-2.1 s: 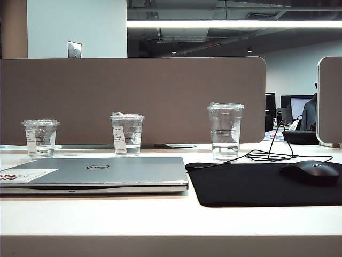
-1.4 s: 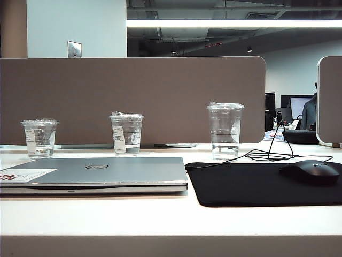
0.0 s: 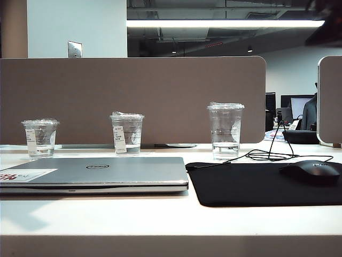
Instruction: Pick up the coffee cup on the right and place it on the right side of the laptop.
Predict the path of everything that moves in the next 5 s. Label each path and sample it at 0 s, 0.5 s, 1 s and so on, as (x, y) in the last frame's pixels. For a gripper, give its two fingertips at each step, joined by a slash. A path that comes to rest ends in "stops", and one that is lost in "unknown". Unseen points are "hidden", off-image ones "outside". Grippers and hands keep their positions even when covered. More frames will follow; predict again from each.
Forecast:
large clear plastic cup with lid: (226, 131) (226, 131) (226, 131) (226, 131) (226, 131) (225, 130) (220, 131) (215, 131) (216, 131) (216, 129) (217, 108)
robot's right gripper: (312, 39)/(312, 39) (255, 94)/(284, 99) (237, 110)/(263, 113) (224, 117)/(247, 119) (220, 130)/(242, 131) (217, 131)/(238, 132) (208, 134)/(229, 135) (205, 135)/(226, 135) (209, 134)/(223, 134) (210, 134)/(221, 134) (212, 111)/(223, 112)

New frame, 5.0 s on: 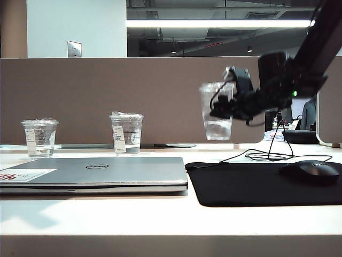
large clear plastic cup with lid: (217, 110) (220, 84) (228, 63) (238, 63) (231, 92) (233, 109) (234, 126) (233, 133) (234, 135) stops
robot's right gripper: (212, 117)/(223, 118) (215, 87)/(226, 89) (222, 66)/(234, 69) (231, 66)/(244, 70) (223, 97)/(236, 102) (231, 117)/(246, 121) (227, 132)/(243, 134) (224, 138)/(239, 140) (217, 141)/(247, 145) (236, 126)/(268, 132) (292, 76)/(292, 76)

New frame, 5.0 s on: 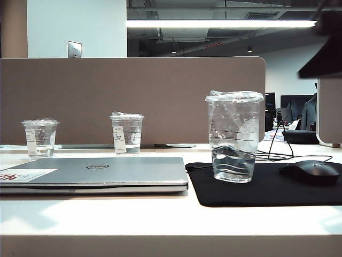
robot's right gripper: (302, 72)/(302, 72) outside outside outside stops

